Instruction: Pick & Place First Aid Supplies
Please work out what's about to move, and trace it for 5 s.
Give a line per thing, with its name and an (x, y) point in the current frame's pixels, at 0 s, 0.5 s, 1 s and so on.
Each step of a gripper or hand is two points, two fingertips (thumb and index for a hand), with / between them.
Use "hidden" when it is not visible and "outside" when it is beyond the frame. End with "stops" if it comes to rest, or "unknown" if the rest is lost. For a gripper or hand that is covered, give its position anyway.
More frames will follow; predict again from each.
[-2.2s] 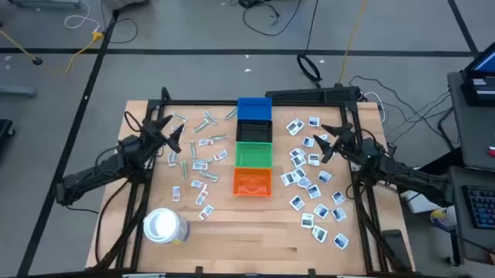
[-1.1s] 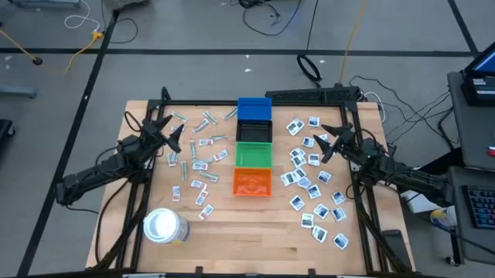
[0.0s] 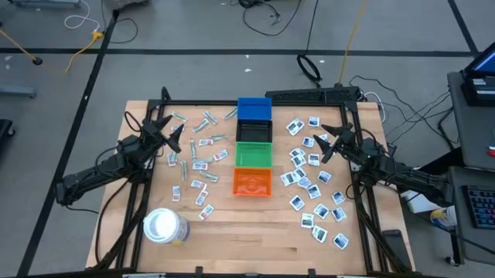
robot's right gripper: (315, 135)/(322, 126) (315, 135)/(322, 126) (315, 135)/(322, 126) (315, 135)/(322, 126) (315, 135)/(322, 126) (315, 135)/(322, 126) (318, 131)/(326, 122) (321, 123)/(330, 115) (314, 119)/(323, 116) (304, 125)/(315, 125) (309, 162)/(322, 161)

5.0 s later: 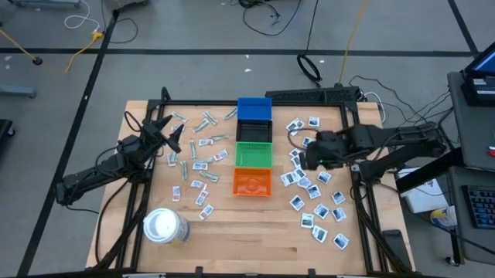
white and blue wipe packet: (313, 192) (313, 192) (313, 192) (313, 192) (313, 192) (313, 191) (310, 188) (302, 174) (292, 155) hidden hidden
robot's right gripper: (309, 162)/(322, 161) (315, 175)/(328, 170) (310, 183)/(322, 179) (306, 192)/(317, 187) (308, 193)/(314, 190) (310, 194)/(311, 194) (319, 190)/(319, 190) (311, 175)/(311, 175) (292, 146)/(292, 146) (271, 117)/(272, 117) (264, 109)/(264, 109)

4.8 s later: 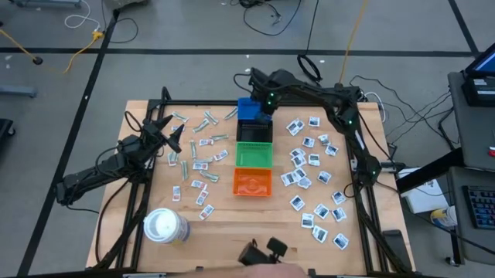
human hand: (289, 268)/(306, 276) (291, 267)/(306, 275) (294, 268)/(309, 275) (302, 273)/(316, 276) (306, 269)/(321, 274) outside outside outside (356, 271)/(373, 275) outside outside
robot's right gripper: (266, 111)/(266, 111) (263, 107)/(263, 106) (261, 110)/(264, 104) (269, 102)/(274, 99) (278, 106)/(283, 105) (298, 106)/(307, 106) (311, 112)/(319, 112) (310, 117)/(318, 118) (312, 120)/(314, 120) (317, 122)/(318, 122) (313, 119)/(313, 119)

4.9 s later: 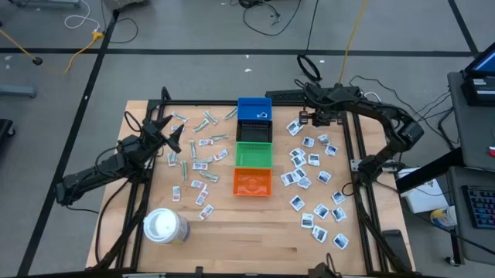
human hand: outside outside (303, 276)/(314, 275) (294, 270)/(304, 272) (295, 270)/(307, 272) (299, 270)/(311, 271) (306, 275)/(317, 276) outside outside outside outside
robot's right gripper: (317, 121)/(317, 121) (289, 105)/(289, 105) (265, 101)/(265, 101) (260, 104)/(261, 104) (257, 108)/(262, 105) (274, 118)/(277, 115) (279, 117)/(281, 113) (285, 118)/(288, 113) (306, 136)/(309, 130) (305, 141)/(309, 135) (306, 144)/(308, 140)

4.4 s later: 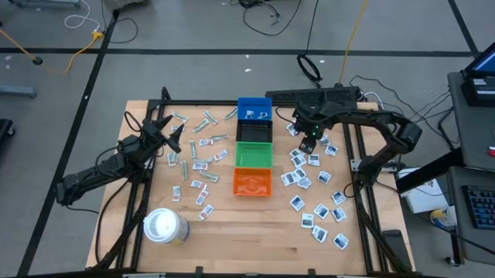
white and blue wipe packet: hidden hidden hidden (308, 140) hidden hidden (258, 114) stops
robot's right gripper: (306, 141)/(310, 134) (305, 144)/(308, 139) (309, 142)/(309, 142) (314, 136)/(314, 136) (296, 123)/(296, 123) (271, 109)/(271, 109) (259, 106)/(259, 106) (258, 108)/(260, 104) (270, 114)/(273, 109) (282, 121)/(286, 116) (301, 135)/(305, 130)

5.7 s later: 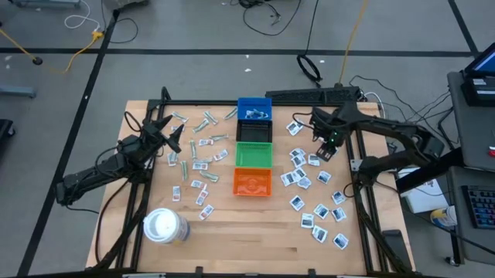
white and blue wipe packet: (331, 150) (331, 150) (331, 150) (332, 150) (332, 148) (328, 140) (302, 122) hidden hidden hidden (252, 112)
robot's right gripper: (329, 148)/(333, 142) (330, 147)/(334, 141) (328, 150)/(332, 144) (330, 149)/(330, 148) (336, 148)/(336, 148) (332, 137)/(332, 137) (303, 120)/(303, 120) (273, 107)/(273, 107) (256, 101)/(256, 101) (253, 107)/(255, 105) (259, 111)/(264, 105)

